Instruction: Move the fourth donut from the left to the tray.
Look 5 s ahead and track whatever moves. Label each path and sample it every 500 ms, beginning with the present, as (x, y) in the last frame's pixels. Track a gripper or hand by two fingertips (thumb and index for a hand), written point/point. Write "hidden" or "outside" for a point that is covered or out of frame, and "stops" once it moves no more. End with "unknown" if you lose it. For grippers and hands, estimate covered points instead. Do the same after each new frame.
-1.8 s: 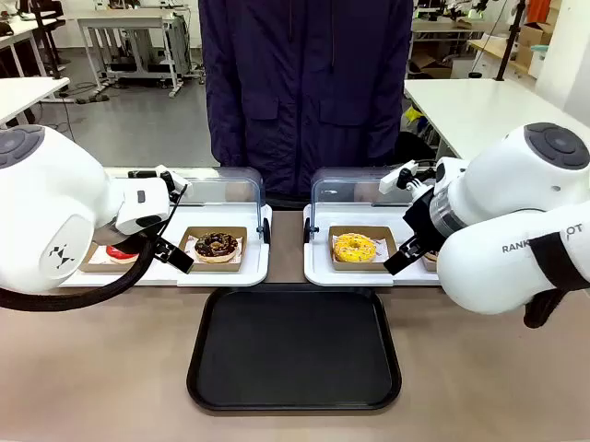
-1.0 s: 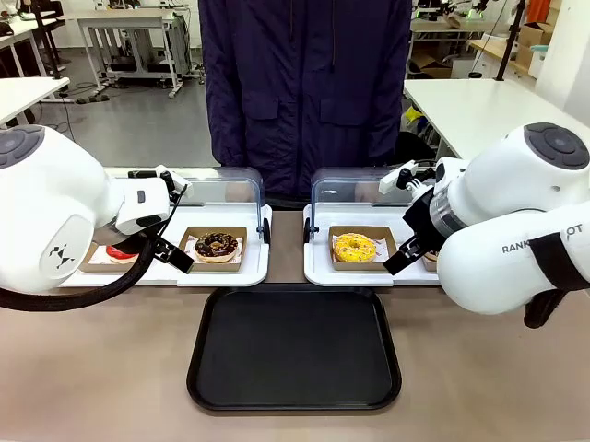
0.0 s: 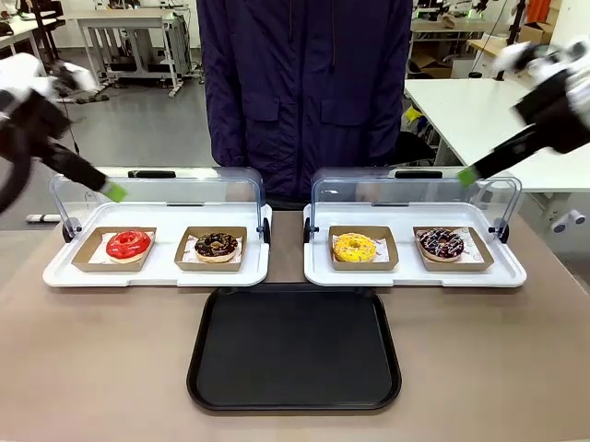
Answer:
hand on the right: (359, 199)/(366, 209) (360, 199)/(367, 209) (360, 199)/(368, 209) (360, 199)/(368, 209) (360, 199)/(367, 209) (359, 199)/(367, 209) (359, 199)/(366, 209) (359, 199)/(366, 209) (360, 199)/(367, 209) (360, 199)/(368, 209) (429, 141)/(435, 159)
robot's left gripper: (125, 202)/(104, 187) (17, 199)/(21, 181) outside outside stops
robot's right gripper: (493, 163)/(464, 178) (582, 157)/(570, 171) outside outside outside stops

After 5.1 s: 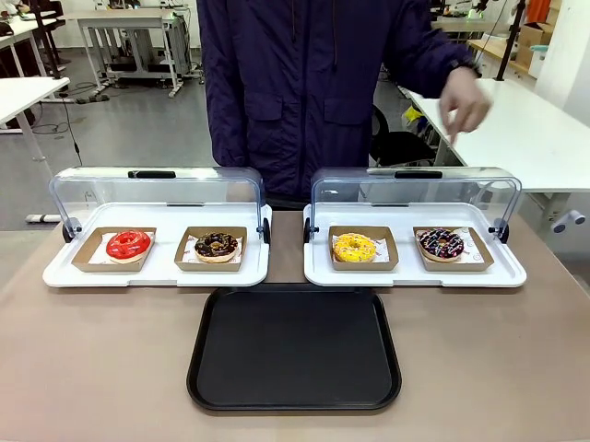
hand on the left: (250, 199)/(242, 209) (248, 199)/(241, 209) (235, 199)/(228, 209) (219, 199)/(212, 209) (241, 199)/(234, 209) (250, 199)/(242, 209) stops
hand on the right: (446, 127)/(452, 146) (463, 152)/(468, 176) (461, 153)/(466, 175) (460, 152)/(466, 175) (461, 152)/(466, 175) stops
robot's right gripper: outside outside outside outside outside (556, 166)/(557, 192) (525, 211)/(531, 246) (496, 233)/(504, 270) (488, 242)/(496, 279) (488, 240)/(495, 277) (481, 236)/(488, 272)

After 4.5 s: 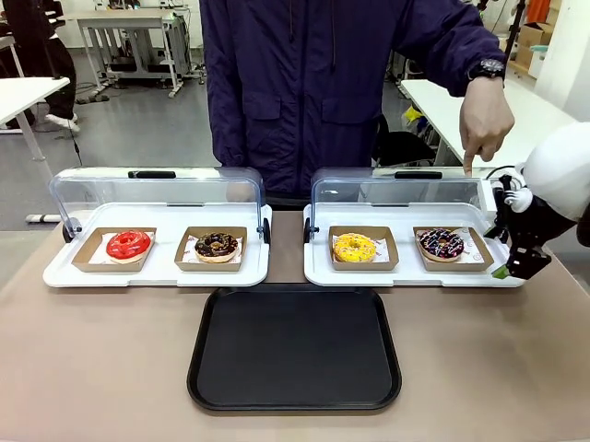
white-drizzled chocolate donut in cardboard box: (452, 249) (452, 249) (452, 249) (452, 249) (452, 249) (450, 247) (448, 245) (448, 244) (450, 233) (426, 230) (387, 240)
hand on the right: (465, 150)/(466, 174) (465, 150)/(466, 174) (465, 150)/(466, 174) (464, 150)/(466, 174) (463, 150)/(466, 174) (462, 149)/(466, 174) (462, 148)/(466, 174) (398, 157)/(406, 165) (360, 196)/(368, 207) stops
robot's right gripper: (488, 240)/(495, 277) (481, 236)/(488, 272) (479, 239)/(486, 274) (475, 245)/(485, 279) (471, 253)/(477, 276) (473, 260)/(477, 271) (475, 268)/(475, 269) (475, 267)/(475, 268) (477, 256)/(478, 257) (468, 249)/(468, 250) (430, 249)/(430, 250)

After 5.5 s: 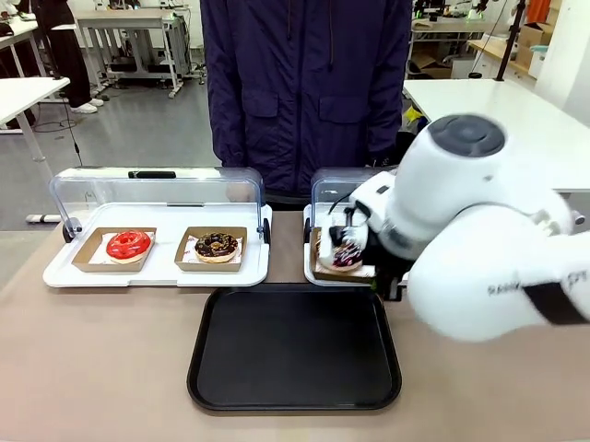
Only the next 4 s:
white-drizzled chocolate donut in cardboard box: (349, 257) (311, 291) (292, 312) (287, 321) stops
robot's right gripper: (375, 285)/(375, 286) (341, 319)/(341, 321) (323, 342)/(323, 343) (318, 353)/(318, 355) (318, 357)/(319, 358) (320, 349)/(321, 365) (318, 330)/(319, 373) (322, 302)/(322, 360) (324, 306)/(325, 364)

